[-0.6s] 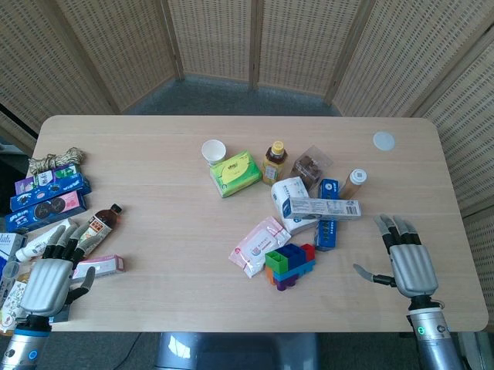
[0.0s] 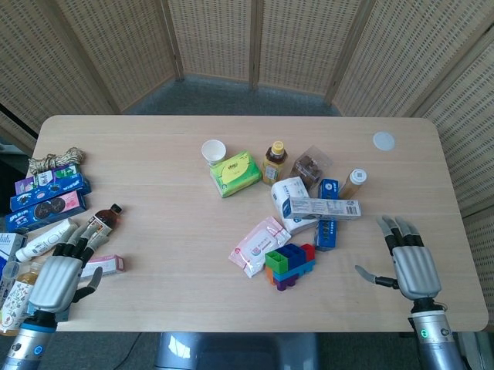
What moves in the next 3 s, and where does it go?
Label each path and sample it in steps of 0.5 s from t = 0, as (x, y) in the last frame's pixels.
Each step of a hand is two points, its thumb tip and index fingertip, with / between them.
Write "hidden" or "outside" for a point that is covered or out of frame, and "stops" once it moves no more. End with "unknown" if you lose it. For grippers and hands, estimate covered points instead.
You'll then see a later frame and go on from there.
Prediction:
white and blue toothpaste box: (322, 209) (322, 209) (322, 209) (325, 214) (331, 217) (332, 208) (327, 197)
white tissue pack: (294, 205) (294, 205) (294, 205) (296, 209) (300, 212) stops
left robot hand: (100, 267)/(108, 238) (110, 271)/(120, 242) (107, 274)/(117, 246) (104, 275)/(114, 247) (105, 275)/(115, 246) (106, 278)/(116, 247) (103, 281)/(112, 250)
right robot hand: (356, 266)/(378, 218) (323, 247)/(337, 200) (308, 235)/(314, 190) (306, 230)/(306, 194) (311, 226)/(310, 198) (312, 216)/(313, 186) (306, 205)/(308, 173)

